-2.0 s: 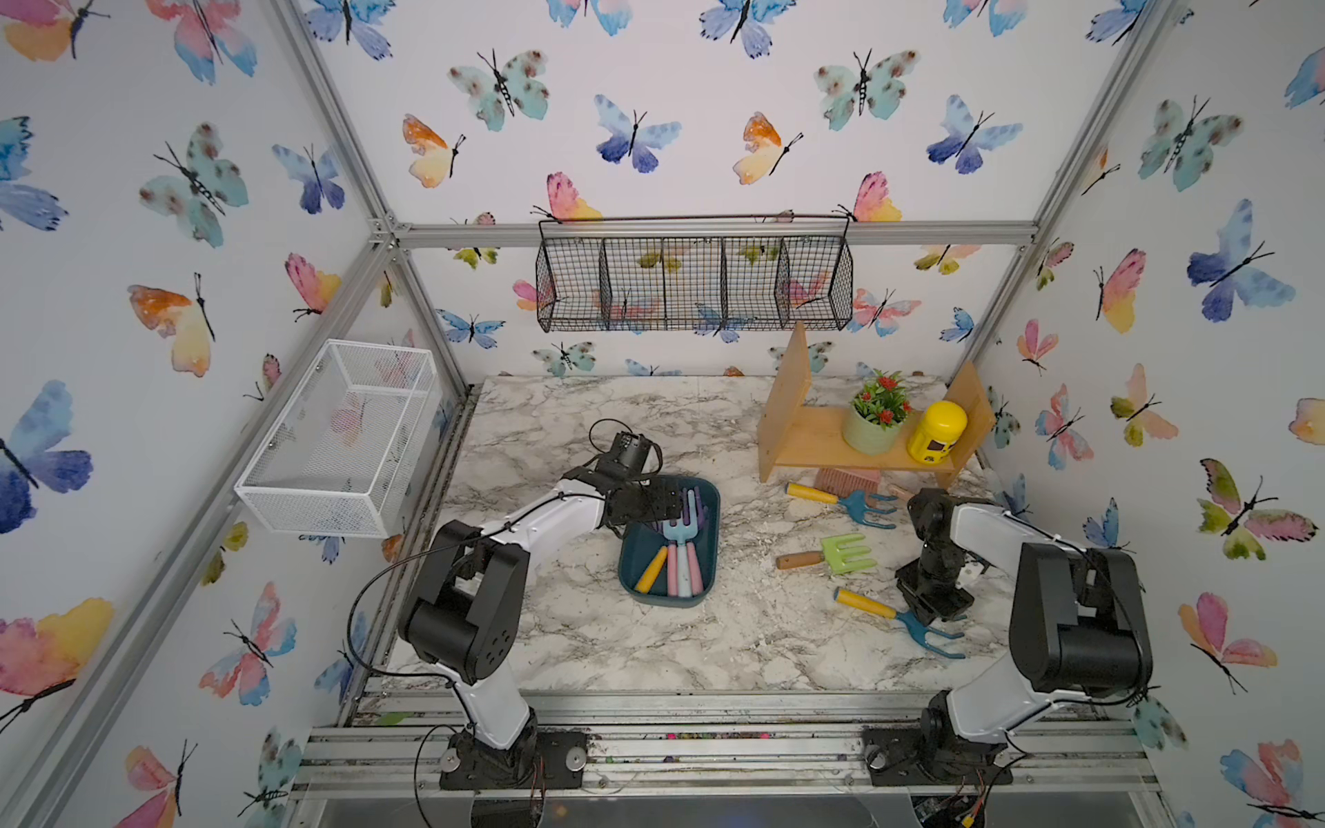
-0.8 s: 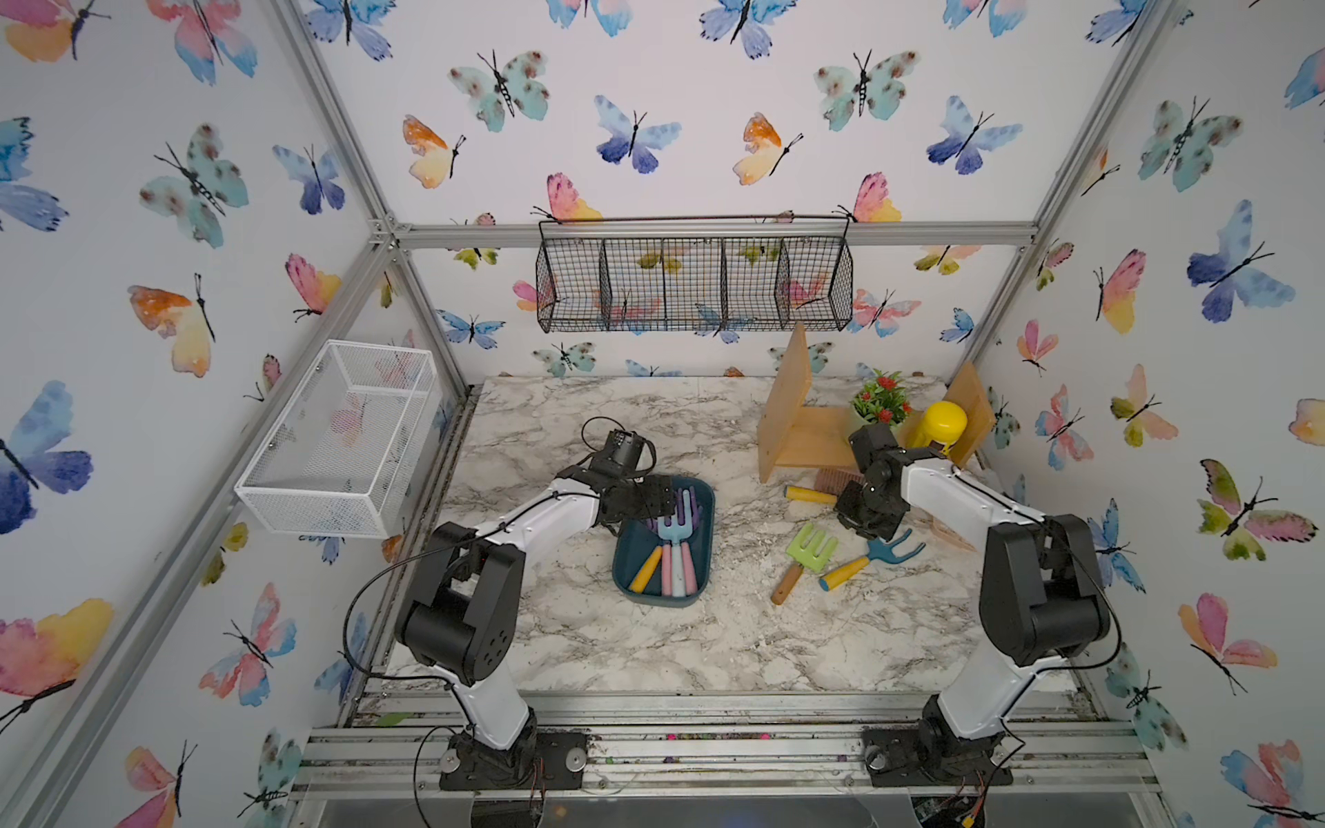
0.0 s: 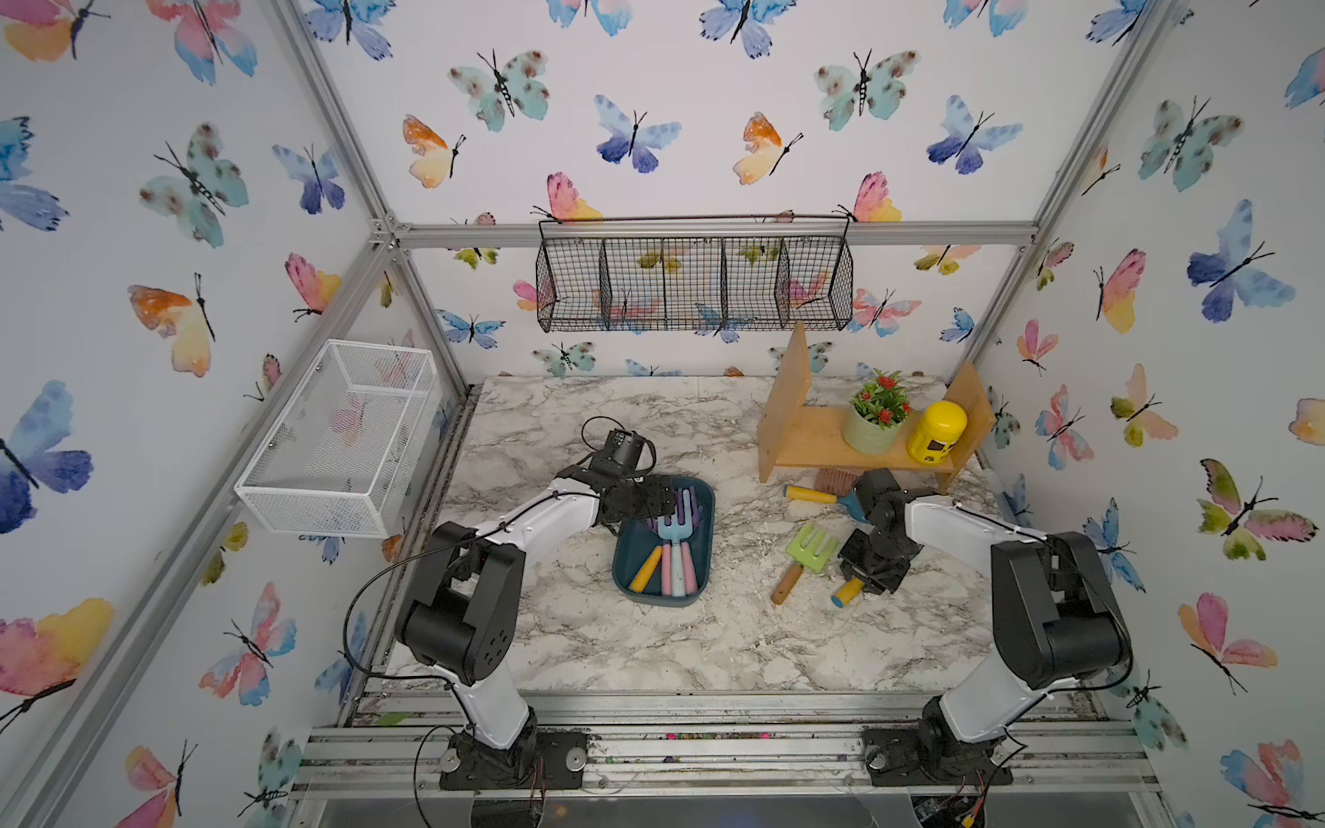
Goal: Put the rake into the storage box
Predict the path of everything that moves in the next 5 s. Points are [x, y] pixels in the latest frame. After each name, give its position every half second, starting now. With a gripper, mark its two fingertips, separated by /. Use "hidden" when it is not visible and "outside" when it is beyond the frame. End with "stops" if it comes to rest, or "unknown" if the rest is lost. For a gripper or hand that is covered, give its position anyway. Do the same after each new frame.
blue rake with yellow handle: [872, 567] [892, 592] [803, 517] [731, 504] [696, 499] [684, 512] [656, 537] [652, 540] [642, 546] stops
left gripper: [677, 513]/[677, 493] [689, 509]/[689, 486] [708, 497]/[704, 474] [710, 495]/[708, 474] [705, 492]/[703, 478] [690, 499]/[688, 489] [662, 523]/[662, 511] [661, 522]/[662, 508] [665, 524]/[667, 503] [646, 484]/[640, 455] [630, 519]/[636, 499]
right gripper: [853, 573]/[880, 590] [874, 594]/[898, 613] [795, 538]/[809, 549] [728, 524]/[734, 537] [696, 511]/[702, 524] [693, 507]/[699, 526] [693, 501]/[699, 528] [696, 503]/[703, 530] [700, 505]/[706, 532] [725, 515]/[729, 544] [757, 539]/[761, 570]

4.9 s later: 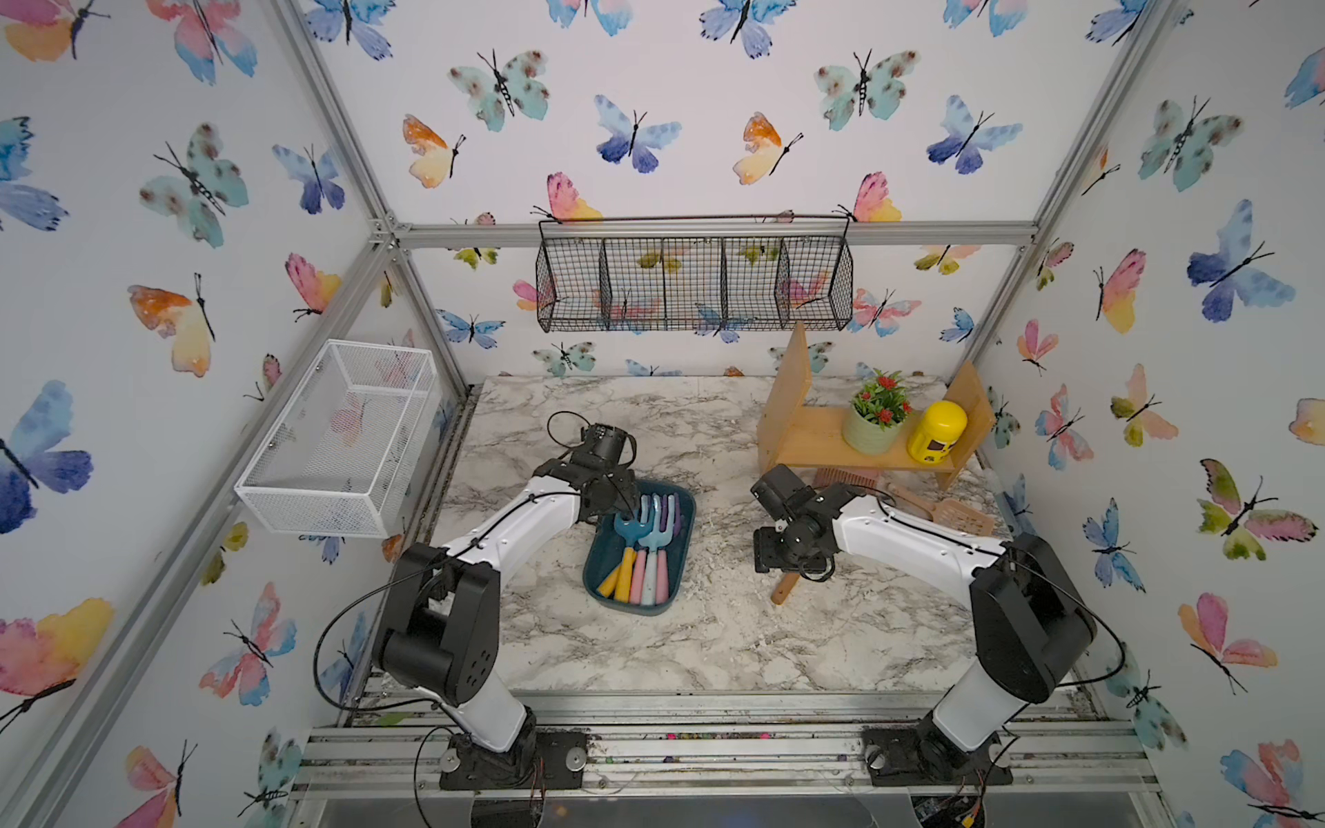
green rake with wooden handle: [803, 559] [803, 559] [802, 559] [797, 561] [786, 552] [748, 509] [725, 500] [698, 507] [670, 527] [662, 538] [660, 540]
teal storage box: [640, 546] [653, 538] [657, 536] stops
light blue hand fork: [654, 549] [666, 537] [670, 534] [679, 532] stops
left gripper: [633, 515]/[638, 493] [620, 530]/[629, 516] [621, 531]/[634, 520] [641, 519]/[656, 507] [681, 478]/[677, 454] [706, 482]/[698, 458] [707, 484]/[702, 466] [696, 496]/[694, 482] [674, 514]/[674, 499] [678, 521]/[681, 499] [659, 515]/[667, 497]
right gripper: [756, 540]/[760, 571] [759, 534]/[763, 565] [771, 534]/[778, 563] [777, 573]/[807, 589] [778, 567]/[796, 577] [742, 529]/[752, 540] [718, 519]/[726, 531] [708, 508]/[713, 528] [710, 501]/[714, 530] [715, 500]/[718, 529] [754, 494]/[759, 524]

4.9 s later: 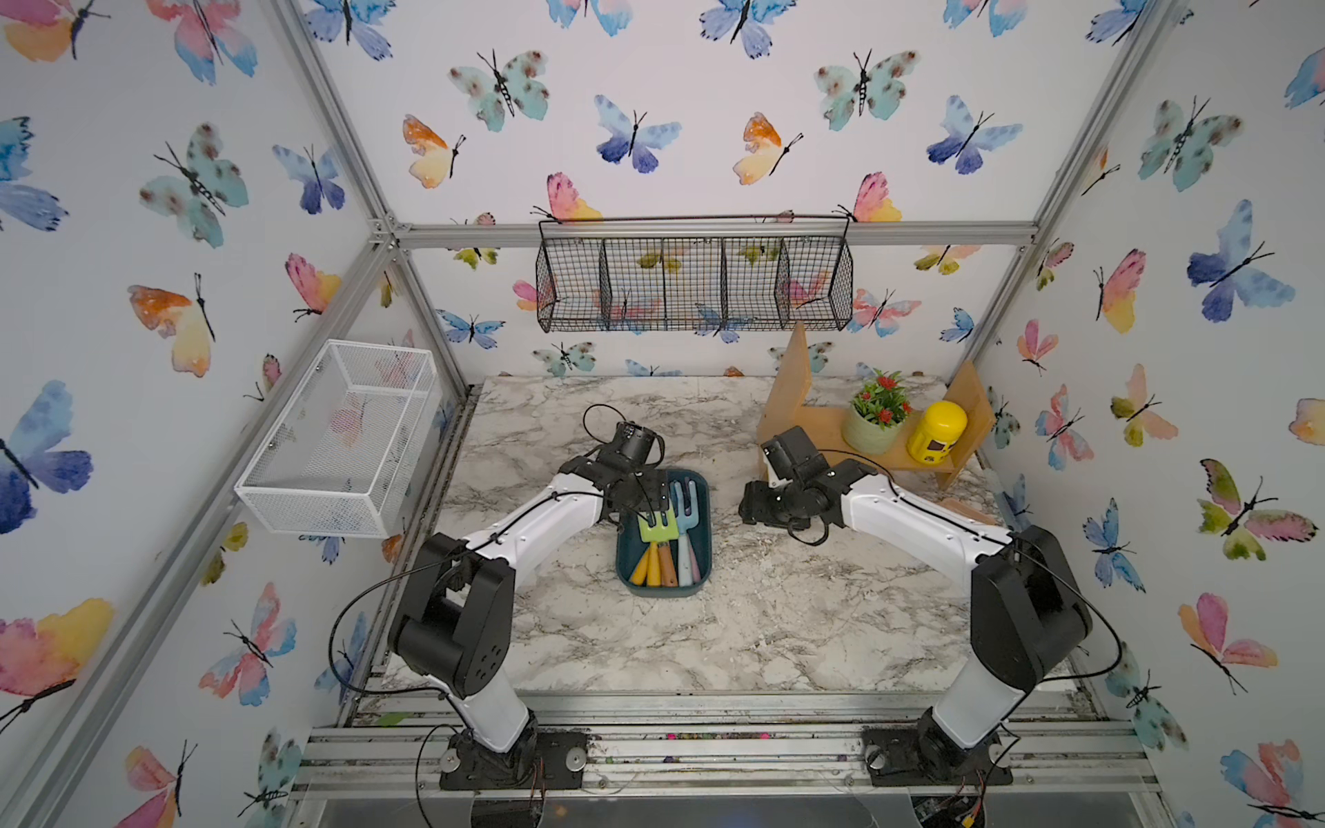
blue rake with yellow handle: hidden [836, 501] [836, 501] [836, 501] [835, 498] [841, 495] [851, 491] [839, 487] [782, 497] [741, 498] [728, 492]
left gripper: [658, 515]/[667, 497] [660, 514]/[668, 495] [660, 513]/[669, 495] [660, 513]/[669, 495] [665, 513]/[672, 493] [675, 512]/[679, 491] [687, 507]/[688, 484] [704, 486]/[700, 461] [713, 475]/[709, 450] [718, 483]/[716, 459] [723, 491]/[727, 472]
right gripper: [743, 493]/[745, 524] [824, 503]/[851, 525] [860, 511]/[887, 531] [866, 515]/[891, 534] [865, 513]/[886, 529] [868, 510]/[883, 523] [875, 505]/[884, 517] [880, 498]/[884, 510] [838, 508]/[843, 518] [797, 501]/[802, 511] [779, 483]/[784, 493]

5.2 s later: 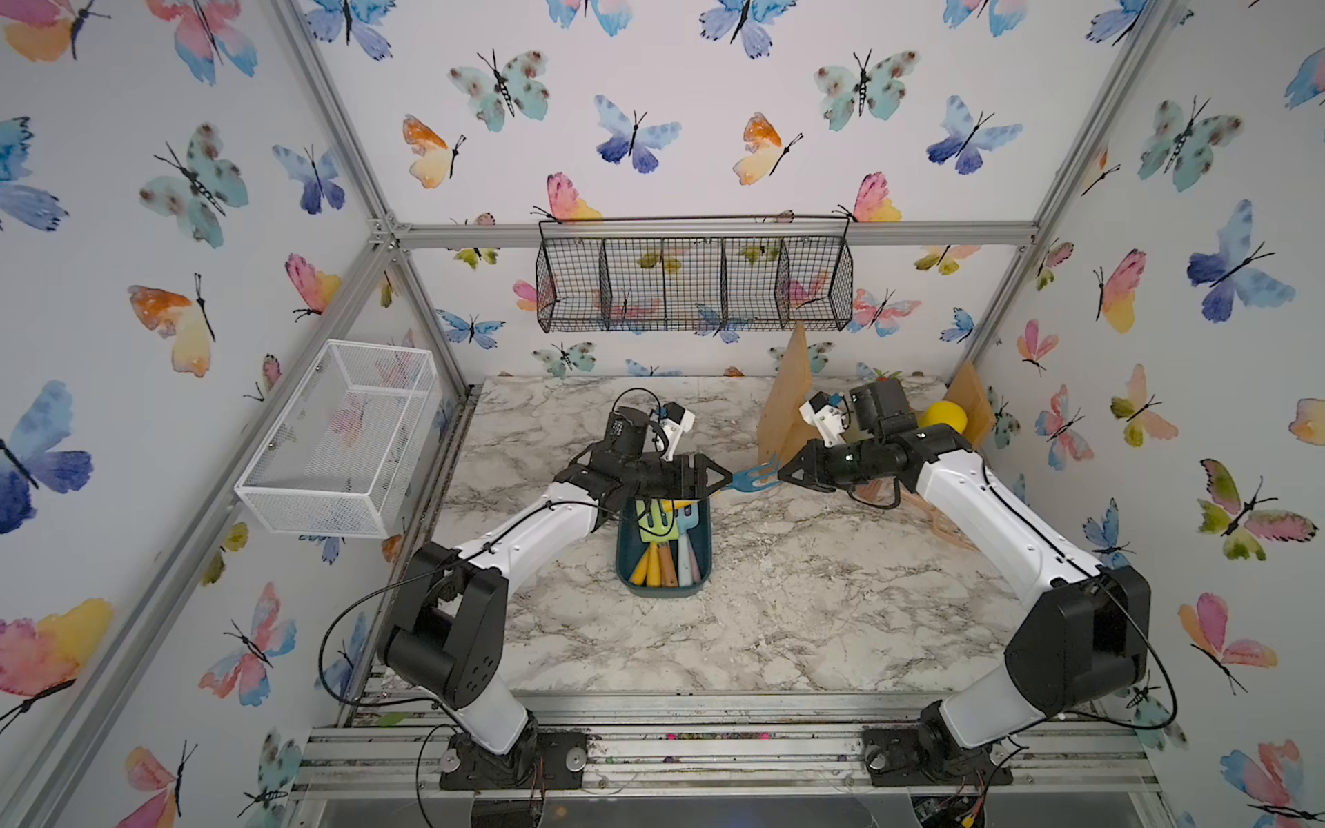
blue rake with yellow handle: [725, 486] [723, 486] [723, 474] [716, 470] [696, 478] [694, 474] [697, 477] [698, 496] stops
left gripper: [725, 489]/[729, 474] [723, 489]/[729, 474] [720, 486]/[727, 474] [714, 489]/[720, 476] [694, 493]/[694, 478] [694, 489]/[694, 476] [704, 490]/[702, 473] [694, 486]/[692, 459] [693, 479]/[689, 462] stops
right gripper: [776, 470]/[781, 478] [774, 468]/[778, 476] [764, 435]/[768, 443] [747, 410]/[752, 420] [754, 441]/[762, 457] [706, 451]/[723, 468] [706, 446]/[716, 457] [711, 463]/[718, 474] stops

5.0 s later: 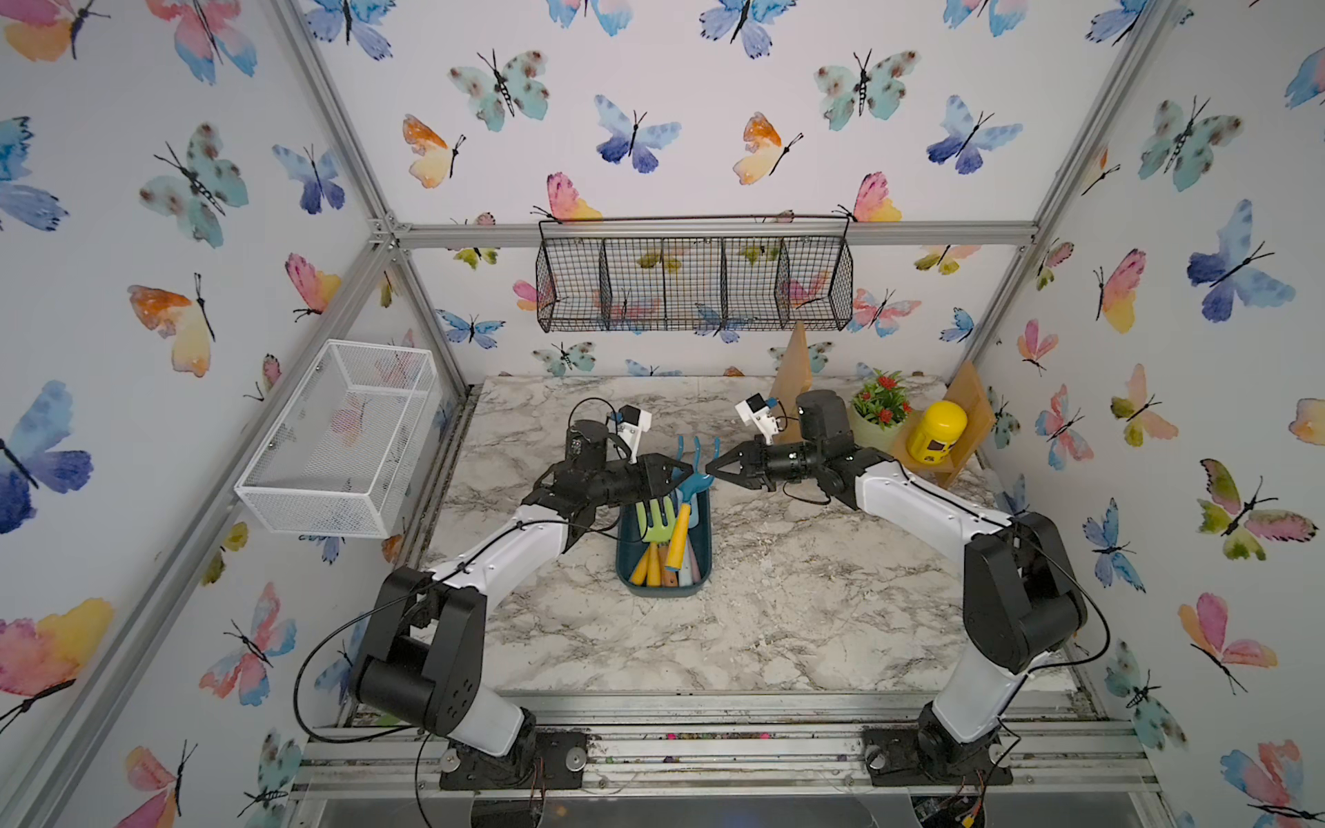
blue rake with yellow handle: [689, 499] [696, 503] [669, 532] [676, 530] stops
left gripper: [689, 476]/[687, 464] [689, 478]/[687, 466] [660, 513]/[660, 499] [668, 508]/[664, 491] [668, 509]/[666, 490] [668, 501]/[663, 478] [601, 491]/[585, 455] [542, 495]/[509, 480] [528, 519]/[493, 499] [541, 514]/[493, 510] [549, 509]/[497, 509]
right gripper: [704, 464]/[710, 474] [700, 460]/[718, 478] [710, 464]/[727, 480] [712, 470]/[731, 486] [713, 470]/[731, 486] [741, 470]/[757, 487] [863, 460]/[868, 488] [879, 501]/[909, 517] [868, 508]/[912, 515] stops

